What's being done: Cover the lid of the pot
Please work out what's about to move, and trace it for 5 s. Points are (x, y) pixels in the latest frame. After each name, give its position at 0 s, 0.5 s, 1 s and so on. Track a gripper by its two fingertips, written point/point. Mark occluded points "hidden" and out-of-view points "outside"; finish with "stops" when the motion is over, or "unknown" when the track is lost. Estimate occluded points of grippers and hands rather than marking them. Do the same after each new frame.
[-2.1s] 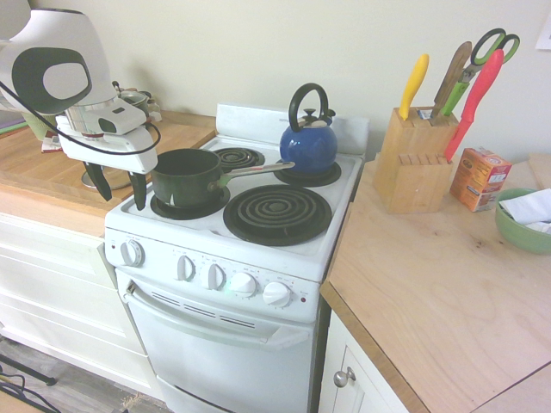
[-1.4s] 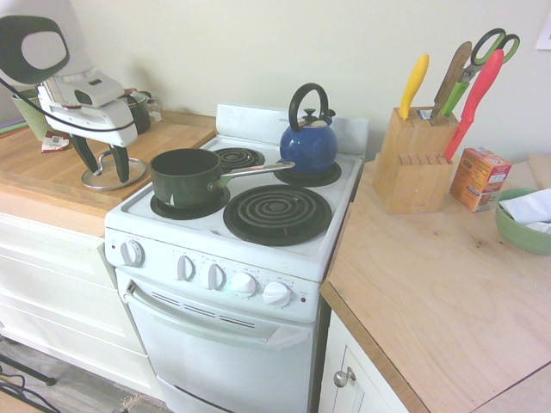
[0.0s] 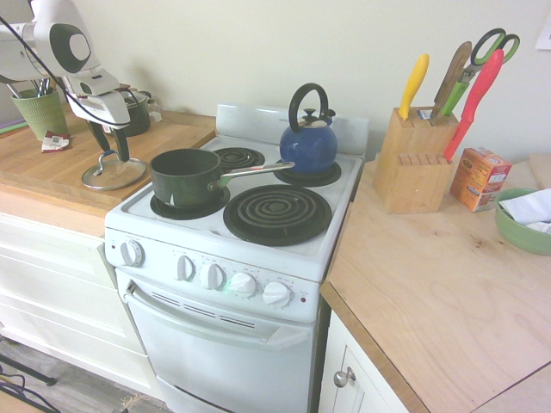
glass pot lid: (114, 172) (114, 172) (114, 172) (115, 172) (117, 171) (117, 158) (121, 122) (154, 122) (169, 137) (182, 153) (181, 158)
gripper: (125, 159)/(108, 153) (125, 163)/(108, 157) (121, 164)/(107, 159) (115, 167)/(108, 165) (113, 166)/(112, 166) (113, 149)/(113, 149) (121, 111)/(121, 111) (153, 110)/(153, 110) (176, 126)/(176, 126) (183, 141)/(183, 141) (182, 148)/(182, 148)

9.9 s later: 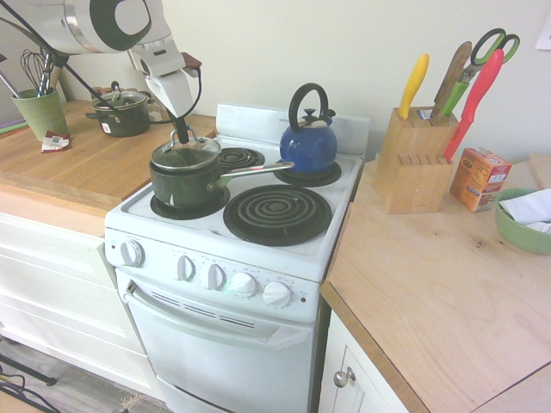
gripper: (185, 139)/(185, 139) (188, 144)/(188, 144) (190, 143)/(190, 143) (184, 139)/(184, 139) (178, 146)/(178, 146) (182, 131)/(182, 131) (193, 140)/(193, 140) (190, 142)/(190, 142) (186, 144)/(186, 144) (182, 147)/(182, 147) (180, 150)/(180, 150)

